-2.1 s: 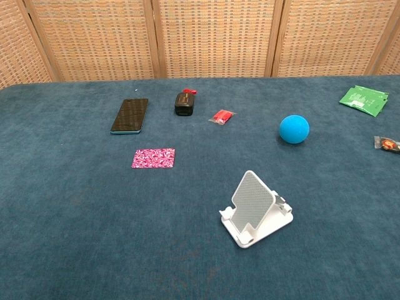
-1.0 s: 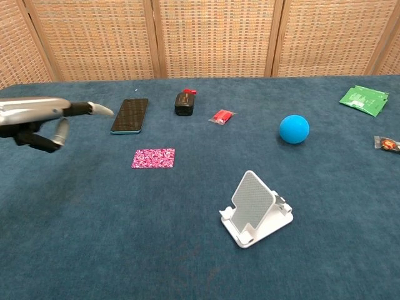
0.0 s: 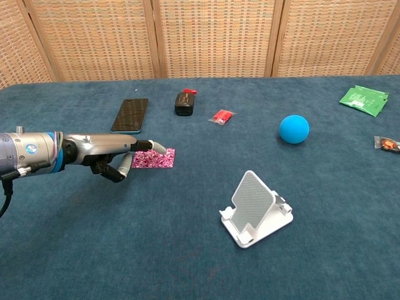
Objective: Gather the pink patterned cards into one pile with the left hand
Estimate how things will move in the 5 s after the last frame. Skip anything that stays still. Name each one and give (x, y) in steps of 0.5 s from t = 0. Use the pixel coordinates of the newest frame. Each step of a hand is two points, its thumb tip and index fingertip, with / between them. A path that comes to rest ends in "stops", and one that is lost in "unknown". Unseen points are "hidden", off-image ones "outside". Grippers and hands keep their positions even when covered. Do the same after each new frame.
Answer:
pink patterned card: (153, 158) (154, 172) (153, 190) (149, 197) stops
pink patterned card: (153, 158) (153, 161) (153, 161) (153, 161) (152, 161) (125, 157) (89, 152) stops
silver and black robot hand: (129, 154)/(166, 152) (122, 180)/(164, 181) (120, 185)/(166, 186) (131, 146)/(174, 145) (139, 159)/(175, 159) (110, 154)/(145, 151) (88, 148)/(116, 130) (121, 158)/(137, 130) (143, 164)/(156, 143) (147, 169)/(159, 146) (146, 171)/(158, 147)

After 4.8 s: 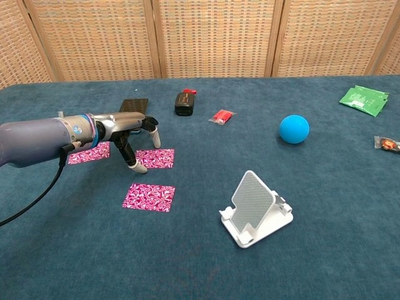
pink patterned card: (153, 158) (153, 159) (152, 158) (150, 152) (113, 132) (90, 144) (84, 150) (83, 152) (84, 151) stops
silver and black robot hand: (146, 171)/(158, 147) (147, 171)/(156, 148) (145, 169)/(155, 148) (144, 162)/(153, 143) (110, 142)/(117, 124) (86, 153)/(92, 135) (80, 159)/(86, 142) (79, 162)/(84, 144) (81, 161)/(86, 143) (79, 158)/(85, 139) (102, 155)/(113, 131)

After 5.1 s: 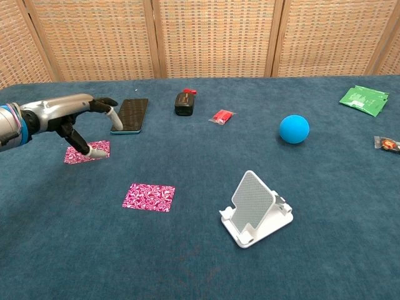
pink patterned card: (149, 197) (149, 197) (150, 198) (150, 198) (149, 198) (148, 199) (148, 199) (145, 185) (97, 152) (66, 146) (79, 151)
silver and black robot hand: (107, 154)/(121, 129) (137, 201)/(156, 171) (145, 208)/(164, 179) (146, 210)/(164, 182) (146, 213)/(163, 184) (144, 214)/(160, 186) (144, 214)/(159, 186) (142, 199)/(156, 172) (98, 163)/(107, 140) (70, 154)/(74, 135) (80, 159)/(85, 140)

